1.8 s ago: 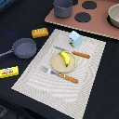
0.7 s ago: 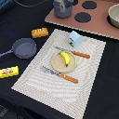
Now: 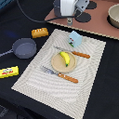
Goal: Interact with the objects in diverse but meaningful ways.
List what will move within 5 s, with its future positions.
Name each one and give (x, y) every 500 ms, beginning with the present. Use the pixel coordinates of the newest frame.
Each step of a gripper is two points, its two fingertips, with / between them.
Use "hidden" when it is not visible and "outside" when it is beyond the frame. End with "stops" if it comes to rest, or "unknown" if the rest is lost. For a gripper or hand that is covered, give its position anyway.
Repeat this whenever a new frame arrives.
light blue toy milk carton: (75, 39) (75, 39) (75, 39) (75, 39) (75, 39) (75, 39) (75, 39) (77, 39) (81, 37) (83, 36) (75, 47)
gripper: (71, 21)/(77, 11) (72, 27)/(73, 16) (76, 30)/(71, 20) (80, 32)/(75, 22) (82, 35)/(73, 26) (81, 39)/(73, 30) (81, 41)/(73, 32) (81, 39)/(76, 33) (87, 35)/(81, 30) (90, 34)/(84, 27) (79, 48)/(74, 39)

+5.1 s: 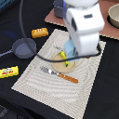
light blue toy milk carton: (73, 50) hidden hidden hidden hidden (44, 86) stops
gripper: (76, 51)/(72, 42) (58, 70)/(56, 59) (45, 83)/(46, 71) (43, 87)/(44, 75) (45, 91)/(46, 71) (55, 81)/(58, 61) (62, 71)/(70, 54) (61, 69)/(74, 55) (60, 67)/(75, 57) (61, 66)/(76, 56) (62, 64)/(76, 54)

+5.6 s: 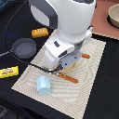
yellow toy banana: hidden hidden hidden hidden hidden (67, 57) (69, 54) (69, 49) (68, 41) (67, 33) (62, 36)
gripper: (60, 63)/(74, 53) (61, 62)/(74, 52) (61, 62)/(73, 53) (60, 62)/(73, 53) (64, 59)/(70, 55) (66, 58)/(69, 56) (70, 56)/(74, 54) (69, 49)/(72, 47) (68, 39)/(71, 37) (67, 33)/(69, 30) (62, 36)/(64, 33)

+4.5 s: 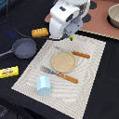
yellow toy banana: (67, 33) (62, 36) (58, 38) (57, 39) stops
gripper: (67, 33)/(69, 30) (62, 36)/(64, 33) (58, 38)/(60, 36) (59, 36)/(64, 29) (57, 31)/(64, 22) (50, 28)/(57, 20) (41, 27)/(48, 19) (42, 27)/(44, 18) (43, 29)/(42, 19) (42, 31)/(40, 21) (42, 33)/(39, 24)

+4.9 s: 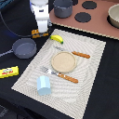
golden toy bread loaf: (40, 33) (40, 33) (39, 32) (39, 32) (41, 29) (45, 21) (54, 20) (61, 24) (65, 32) (67, 44) (63, 54)
gripper: (42, 33)/(40, 24) (42, 34)/(39, 25) (42, 34)/(40, 26) (42, 33)/(40, 27) (44, 30)/(42, 24) (47, 20)/(45, 16) (56, 19)/(53, 15) (63, 23)/(60, 18) (67, 33)/(65, 27) (68, 45)/(66, 39) (65, 54)/(64, 47)

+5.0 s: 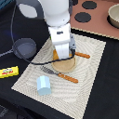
golden toy bread loaf: (63, 54) (64, 57) (64, 60) (65, 60) (66, 60) stops
gripper: (65, 54)/(64, 47) (64, 58)/(64, 51) (66, 60)/(67, 53) (65, 66)/(68, 53) (66, 60)/(69, 46) (57, 53)/(61, 39) (38, 57)/(45, 43) (17, 68)/(27, 53) (7, 74)/(18, 58) (10, 74)/(16, 57) (10, 75)/(13, 58)

